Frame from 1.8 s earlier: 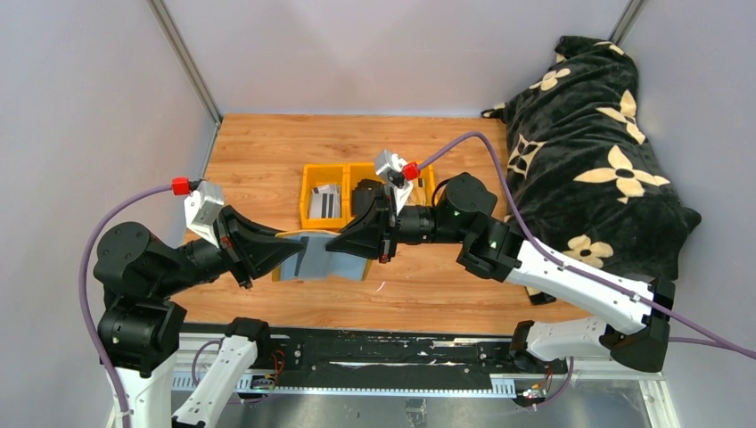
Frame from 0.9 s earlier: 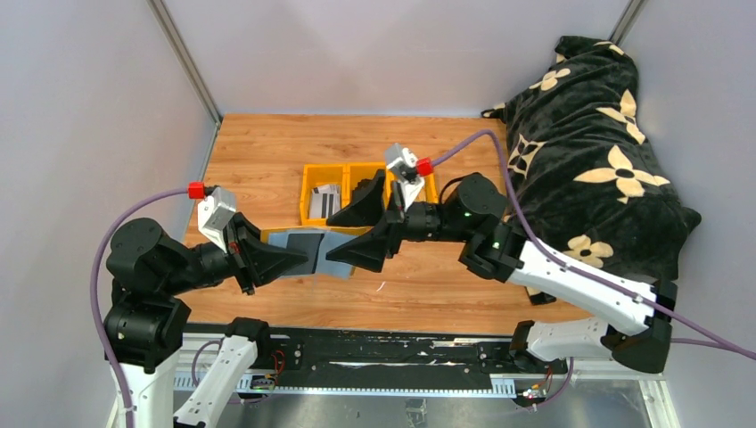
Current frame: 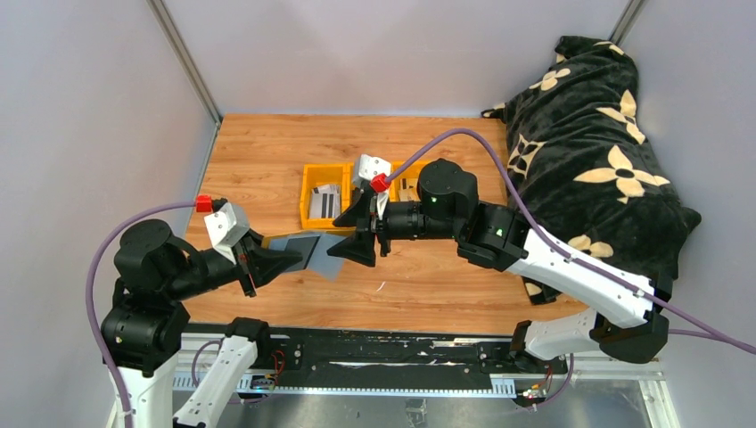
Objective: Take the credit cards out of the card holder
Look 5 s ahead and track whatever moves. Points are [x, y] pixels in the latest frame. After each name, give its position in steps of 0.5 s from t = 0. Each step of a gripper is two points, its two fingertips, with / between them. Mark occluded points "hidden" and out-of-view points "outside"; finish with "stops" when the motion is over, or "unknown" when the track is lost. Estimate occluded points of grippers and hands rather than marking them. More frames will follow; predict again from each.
yellow card holder with blue sleeves: [306, 254] [323, 260] [328, 259] [329, 251] [324, 228] [321, 216] [322, 218] [324, 220] stops
black credit card: [299, 253] [313, 261] [319, 263] [318, 254] [316, 230] [316, 219] [317, 222] [321, 226] [324, 228] stops
robot's left gripper: [302, 252]/[303, 254] [316, 262]/[316, 264] [319, 258]/[318, 267] [318, 266]/[318, 268] [318, 231]/[319, 232] [318, 224]/[319, 225] [321, 230]/[321, 231] stops
robot's right gripper: [327, 250]/[332, 225] [340, 263]/[340, 263] [352, 263]/[352, 263] [351, 259]/[349, 241] [380, 211]/[383, 193] [333, 231]/[336, 220] [326, 225]/[326, 224] [330, 227]/[330, 227] [338, 232]/[338, 232] stops

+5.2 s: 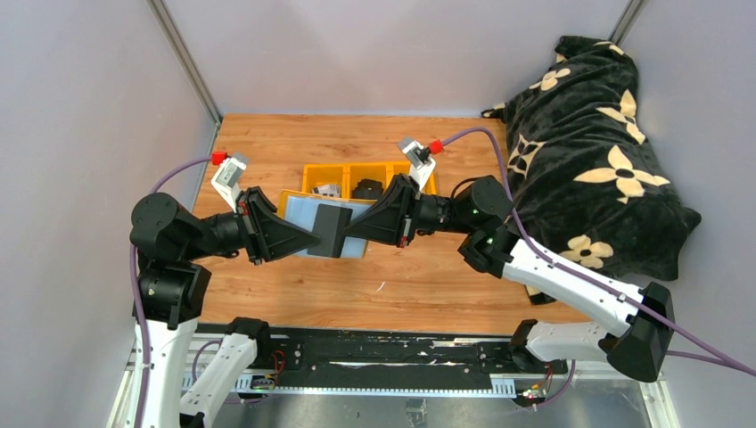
yellow card holder with blue sleeves: [325, 225] [321, 220] [319, 224] [320, 233] [314, 260] [310, 291] [312, 291] [311, 295] [309, 299] [308, 301] [304, 296]
black credit card: [330, 231] [331, 227] [359, 213] [402, 196] [415, 193] [416, 193] [412, 188] [389, 168] [368, 194] stops
robot's left gripper: [320, 235]/[320, 237] [319, 232]/[319, 233] [318, 231]/[319, 232] [316, 237]/[316, 239] [299, 278]/[300, 281] [297, 282]/[298, 284] [298, 279]/[299, 281] [299, 282]/[300, 284] [299, 287]/[300, 289] [300, 288]/[301, 290] [306, 279]/[306, 282]
robot's right gripper: [343, 229]/[343, 229] [345, 231]/[343, 224] [347, 225]/[347, 225] [411, 196]/[411, 196] [420, 201]/[420, 201] [419, 194]/[419, 194] [416, 188]/[416, 188] [389, 164]/[389, 164] [362, 196]/[365, 196] [357, 179]/[373, 170] [333, 285]/[336, 256]

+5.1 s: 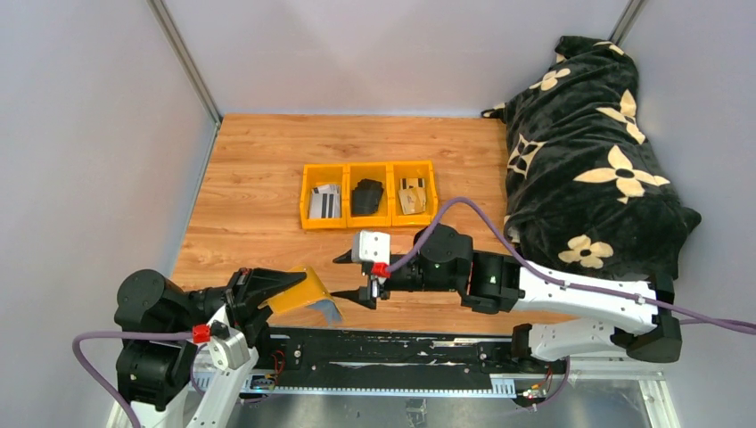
yellow card holder with blue sleeves: [304, 296] [300, 313] [313, 296] [331, 273] [367, 247] [367, 275] stops
robot's left gripper: [307, 279]/[307, 282] [310, 288]/[310, 291] [310, 292]/[310, 295] [300, 234]/[314, 281] [276, 213]/[304, 237] [242, 202]/[276, 214] [259, 223]/[289, 229] [262, 220]/[292, 225] [261, 203]/[292, 205] stops
robot's right gripper: [330, 291]/[332, 261] [312, 315]/[311, 286] [307, 303]/[307, 300] [346, 249]/[346, 248] [370, 254]/[370, 254] [380, 259]/[403, 248] [468, 210]/[503, 210] [529, 223]/[561, 237] [533, 219]/[562, 235] [524, 217]/[555, 229] [517, 213]/[550, 221]

